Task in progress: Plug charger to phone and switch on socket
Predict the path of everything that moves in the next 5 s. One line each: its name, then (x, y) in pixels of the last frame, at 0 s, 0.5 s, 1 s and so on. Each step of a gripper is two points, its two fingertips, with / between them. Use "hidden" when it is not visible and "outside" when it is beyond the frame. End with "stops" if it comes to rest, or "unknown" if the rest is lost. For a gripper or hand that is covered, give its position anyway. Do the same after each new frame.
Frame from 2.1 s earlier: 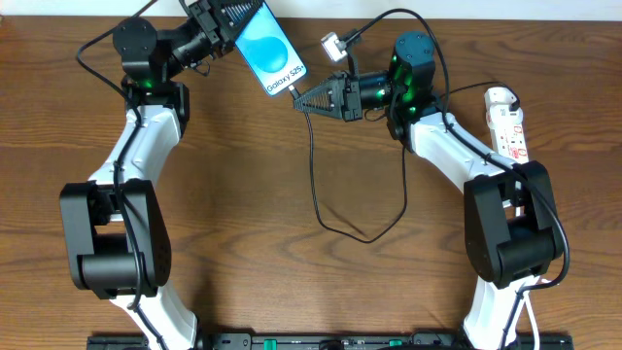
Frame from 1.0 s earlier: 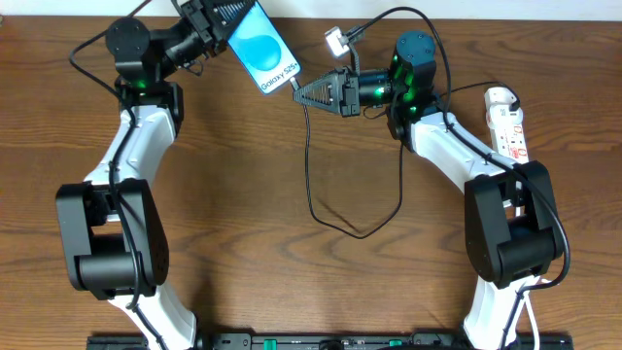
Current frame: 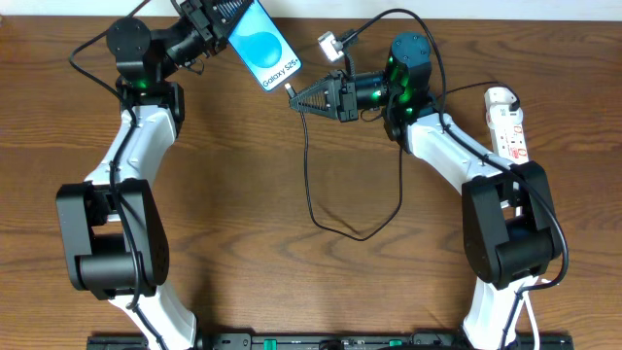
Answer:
robot's left gripper: outside outside outside outside (258, 1)/(259, 0) (259, 1)/(259, 0) stops

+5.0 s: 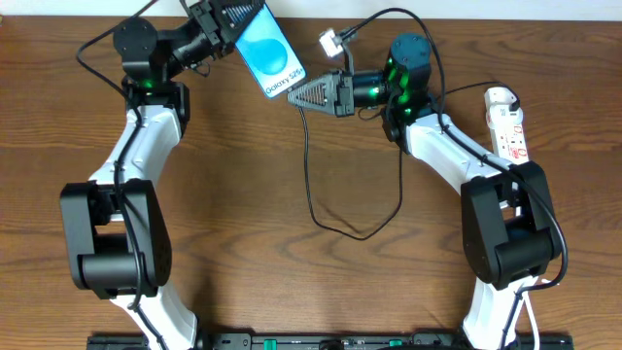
smartphone with blue screen: (268, 50) (269, 51) (258, 49) (248, 48) (250, 50) (252, 51) stops
robot's left gripper: (261, 2)/(261, 1) (265, 3)/(265, 3) (238, 2)/(238, 1) (238, 2)/(238, 1) (238, 3)/(238, 2) (247, 6)/(247, 6) stops
robot's right gripper: (290, 98)/(290, 98) (290, 96)/(290, 96) (289, 101)/(289, 101) (278, 109)/(278, 109) stops

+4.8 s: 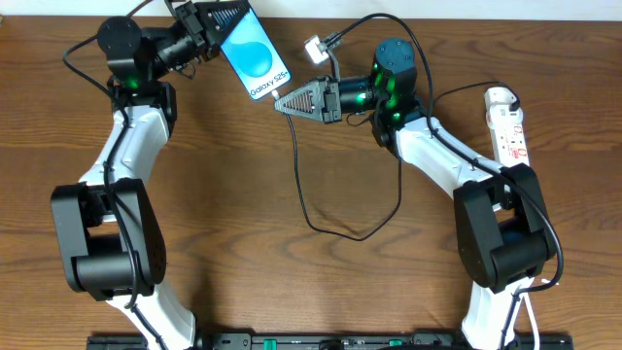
smartphone with blue screen: (253, 52) (254, 55) (254, 55) (254, 55) (253, 55) (238, 57) (217, 59) (211, 59) (210, 67) (217, 95) (218, 140)
black charging cable: (380, 227) (380, 228) (380, 228) (379, 228) (378, 228) (369, 227) (358, 225) (355, 224) (354, 225) (357, 231) (370, 246)
robot's left gripper: (247, 7)/(247, 6) (249, 9)/(249, 9) (249, 10)/(249, 9) (250, 11)/(250, 11) (250, 13)/(250, 13) (258, 25)/(258, 24) (214, 19)/(213, 19) (203, 19)/(203, 18) (204, 20)/(204, 19) (215, 65)/(215, 64) (212, 115)/(213, 114)
robot's right gripper: (277, 105)/(277, 105) (277, 106)/(277, 106) (277, 105)/(277, 105) (275, 105)/(275, 105) (274, 103)/(274, 103) (276, 95)/(278, 92) (283, 90)/(285, 89) (305, 105)/(325, 117) (329, 115)/(363, 123) (355, 98)/(397, 101) (369, 109)/(414, 113)

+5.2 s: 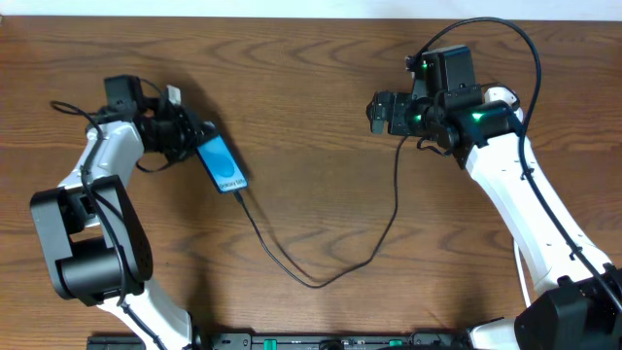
smartphone with blue screen: (219, 158) (222, 175) (223, 184) (223, 185) (225, 184) stops
black charging cable: (375, 253) (386, 248) (389, 246) (389, 246) (392, 246) (395, 246) stops
robot's left gripper: (215, 133)/(216, 132) (215, 152)/(217, 151) (215, 162)/(216, 161) (215, 162)/(216, 161) (215, 165)/(221, 159) (215, 167)/(223, 159) (214, 169)/(230, 153) (213, 171)/(232, 151) (210, 176)/(232, 151) (207, 178)/(230, 153) (206, 180)/(229, 154)

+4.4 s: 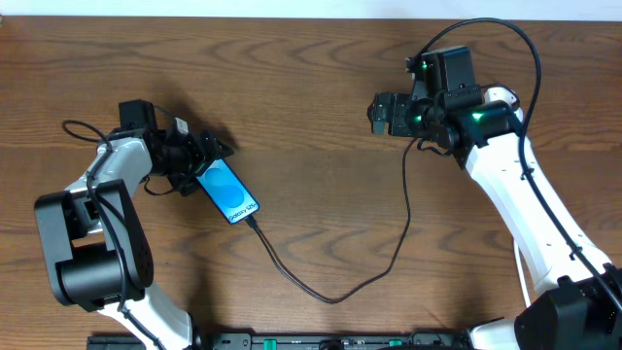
robot's left gripper: (207, 178)/(230, 153) (206, 180)/(229, 154) (205, 181)/(228, 155) (203, 184)/(227, 157) (203, 185)/(227, 158) (202, 185)/(226, 158) (175, 181)/(211, 162) (188, 159)/(234, 158) stops
robot's right gripper: (370, 110)/(416, 114) (370, 110)/(416, 114) (370, 110)/(416, 114) (370, 110)/(416, 114) (371, 110)/(415, 114) (371, 111)/(415, 115) (370, 111)/(416, 115) (372, 119)/(418, 123) (372, 121)/(419, 124) (399, 133)/(445, 136) (476, 106)/(523, 115)

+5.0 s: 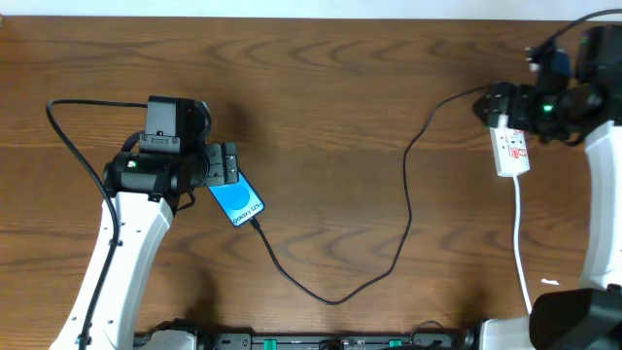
robot's right gripper: (476, 106)/(523, 115) (499, 103)/(543, 113) (510, 103)/(555, 109) (502, 114)/(545, 119) (494, 112)/(534, 116) (486, 119)/(524, 125) (486, 116)/(523, 121) stops

